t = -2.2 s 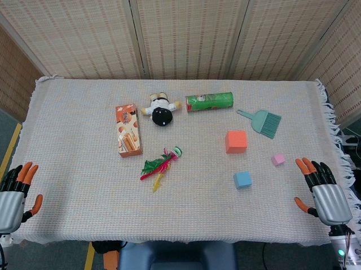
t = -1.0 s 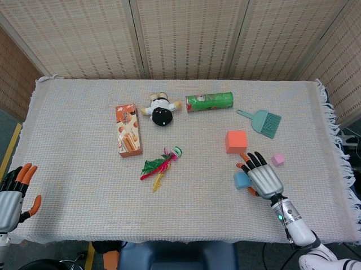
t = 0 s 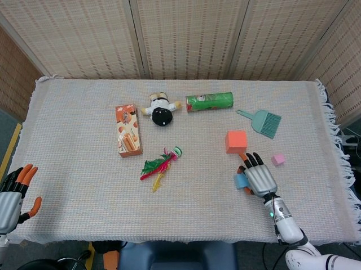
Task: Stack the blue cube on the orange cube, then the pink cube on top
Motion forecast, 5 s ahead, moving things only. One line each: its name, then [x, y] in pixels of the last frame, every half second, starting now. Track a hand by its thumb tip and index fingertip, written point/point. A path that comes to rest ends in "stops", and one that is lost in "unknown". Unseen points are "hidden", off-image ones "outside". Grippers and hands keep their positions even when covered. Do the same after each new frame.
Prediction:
blue cube: [243, 181] [252, 159] [245, 140] [241, 137] stops
right robot hand: [245, 188]/[239, 172] [254, 167]/[248, 150] [247, 147]/[241, 131] [243, 144]/[237, 128] [243, 144]/[237, 129] [243, 143]/[238, 127] [244, 144]/[239, 128] [242, 145]/[237, 125] [244, 144]/[238, 118] [260, 152]/[251, 121] [283, 168]/[272, 141]

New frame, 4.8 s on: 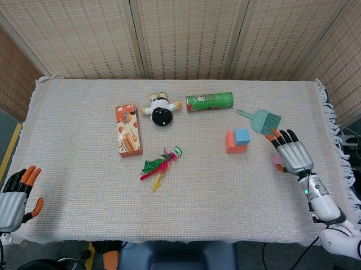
pink cube: [278, 160] [278, 160] [278, 160] [278, 160] [275, 150] [266, 134] [251, 129] [247, 131] stops
right robot hand: [277, 165]/[266, 136] [287, 171]/[278, 148] [282, 168]/[275, 150] [280, 165]/[276, 154] [276, 156]/[275, 145] [266, 139]/[267, 127] [252, 134]/[251, 122] [249, 136]/[246, 125] [246, 136]/[244, 124] [246, 138]/[244, 126] [246, 138]/[245, 127]

